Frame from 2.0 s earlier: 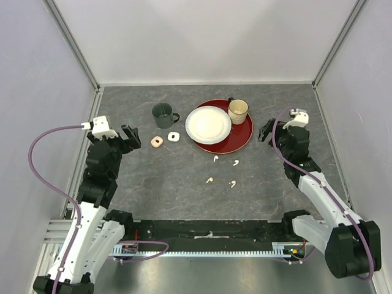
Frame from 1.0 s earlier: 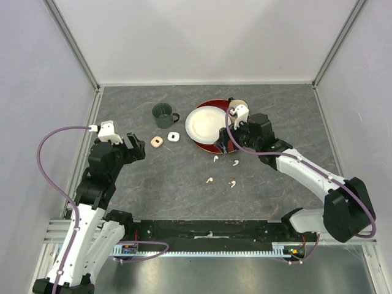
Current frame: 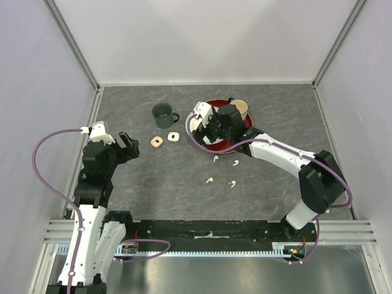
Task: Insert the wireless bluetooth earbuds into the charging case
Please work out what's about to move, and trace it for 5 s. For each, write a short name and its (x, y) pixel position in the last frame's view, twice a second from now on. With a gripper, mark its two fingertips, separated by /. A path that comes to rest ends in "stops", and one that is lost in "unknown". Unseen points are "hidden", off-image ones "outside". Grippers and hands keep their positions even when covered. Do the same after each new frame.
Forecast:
robot's right gripper: (193, 139)/(203, 122) (183, 139)/(192, 121) (178, 142)/(185, 125) (177, 144)/(182, 130) (173, 143)/(177, 129) (172, 148)/(175, 132) (173, 148)/(175, 133) (174, 146)/(175, 131) stops

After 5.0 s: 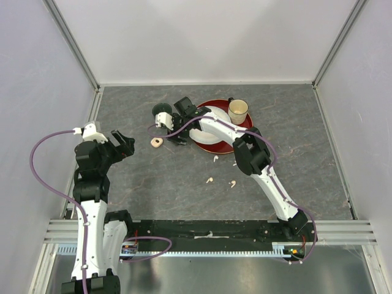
white charging case: hidden hidden (173, 142) (181, 158) (191, 174) (192, 175) (192, 175) (192, 175) (192, 175) hidden hidden
robot's right gripper: (176, 145)/(176, 131) (175, 145)/(176, 133) (174, 145)/(175, 137) (183, 163)/(184, 155) (193, 182)/(196, 170) (191, 176)/(198, 158) (181, 150)/(194, 135) (192, 176)/(202, 163) (192, 179)/(201, 165) (191, 181)/(199, 168) (192, 180)/(198, 170)

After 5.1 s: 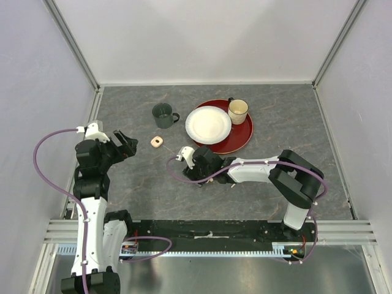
white charging case: hidden hidden (191, 157) (193, 158) (194, 158) (194, 158) (194, 157) (194, 157) (191, 154) (185, 149) (186, 150)
robot's left gripper: (119, 147)/(136, 140) (130, 143)/(145, 140) (157, 146)/(163, 148) (183, 153)/(189, 156) (190, 156)/(197, 158) (192, 157)/(197, 159) (193, 160)/(197, 162) (196, 162)/(198, 163) (194, 158)/(196, 160) (185, 148)/(188, 151) (190, 149)/(192, 154)
robot's right gripper: (192, 180)/(198, 170) (192, 176)/(196, 168) (193, 163)/(197, 154) (194, 164)/(198, 154) (194, 165)/(198, 154) (194, 165)/(198, 155) (194, 164)/(198, 154) (194, 165)/(197, 155) (190, 164)/(200, 147) (203, 142)/(219, 133) (199, 140)/(202, 149)

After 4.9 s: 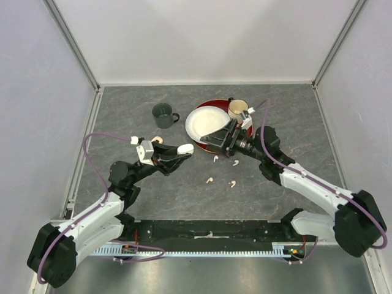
white charging case: (185, 150) (187, 149) (187, 150) (187, 150) (188, 150) (188, 151) (186, 155) (184, 158) (183, 161) (183, 163) (182, 166)
robot's left gripper: (188, 149)/(191, 153) (190, 148)/(193, 153) (191, 148)/(193, 153) (191, 149)/(193, 154) (192, 148)/(194, 153) (193, 150)/(195, 155) (187, 155)/(190, 159) (189, 158)/(190, 163) (187, 160)/(189, 165) (186, 164)/(187, 169) (186, 164)/(187, 169)
robot's right gripper: (202, 139)/(207, 146) (198, 141)/(199, 151) (188, 149)/(188, 157) (187, 149)/(187, 155) (188, 148)/(188, 154) (188, 149)/(191, 158) (190, 152)/(201, 145) (188, 161)/(201, 152) (186, 163)/(199, 154) (183, 158)/(196, 150) (184, 154)/(195, 145)

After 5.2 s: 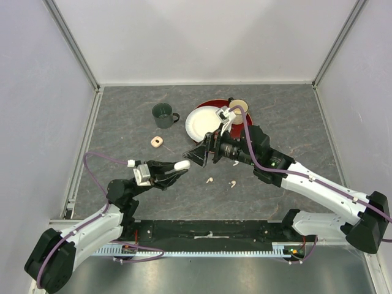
robot's right gripper: (184, 154)/(196, 145) (182, 162)/(192, 153) (182, 164)/(192, 155) (179, 163)/(190, 154) (177, 161)/(189, 152) (177, 157)/(189, 148) (179, 156)/(190, 146) (182, 158)/(192, 155) (179, 160)/(183, 161) stops

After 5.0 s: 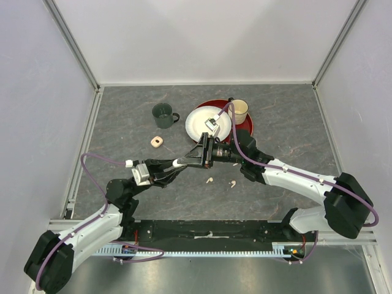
robot's right gripper: (179, 162)/(182, 164) (179, 160)/(181, 162) (179, 159)/(181, 162) (179, 159)/(181, 161) (180, 158)/(182, 161) (180, 158)/(182, 161) (182, 160)/(188, 161) (186, 158)/(197, 154) (186, 159)/(198, 155) (184, 160)/(196, 156) (182, 154)/(192, 150)

